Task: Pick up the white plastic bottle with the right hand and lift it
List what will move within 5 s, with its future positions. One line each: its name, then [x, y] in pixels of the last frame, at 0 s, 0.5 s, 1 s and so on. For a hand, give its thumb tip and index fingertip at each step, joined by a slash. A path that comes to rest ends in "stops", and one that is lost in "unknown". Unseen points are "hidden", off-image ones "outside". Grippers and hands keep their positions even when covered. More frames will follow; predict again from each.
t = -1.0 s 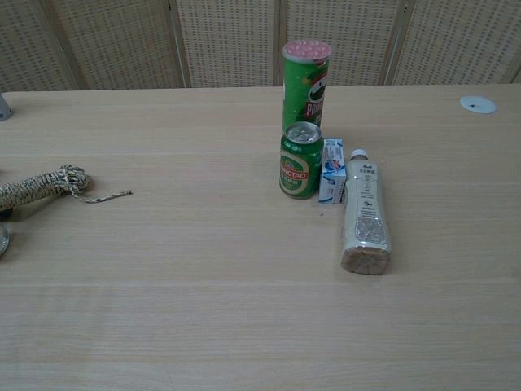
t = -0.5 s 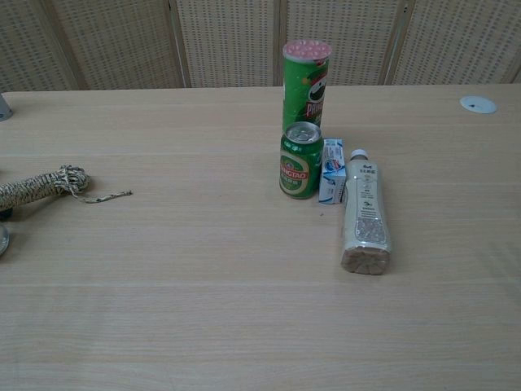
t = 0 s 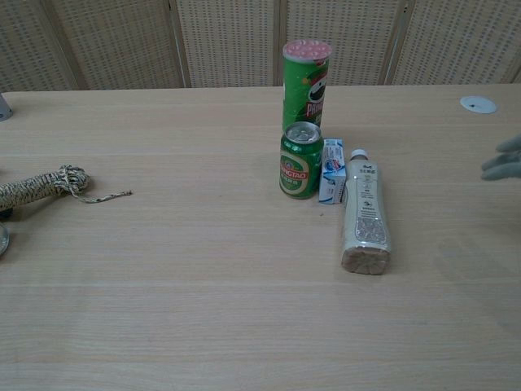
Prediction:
white plastic bottle: [365, 213] [365, 213] [365, 213] [365, 213] [365, 213] [371, 213] [390, 210] [418, 200] [442, 169] [451, 121] [409, 37]
right robot hand: [519, 223]/[482, 177] [519, 253]/[414, 213] [482, 266]/[366, 231] [441, 253]/[333, 230] [425, 248]/[324, 232] [413, 257]/[340, 244] [433, 249]/[364, 240] [454, 236]/[394, 218] [481, 193]/[422, 166] [504, 122]/[446, 86] outside

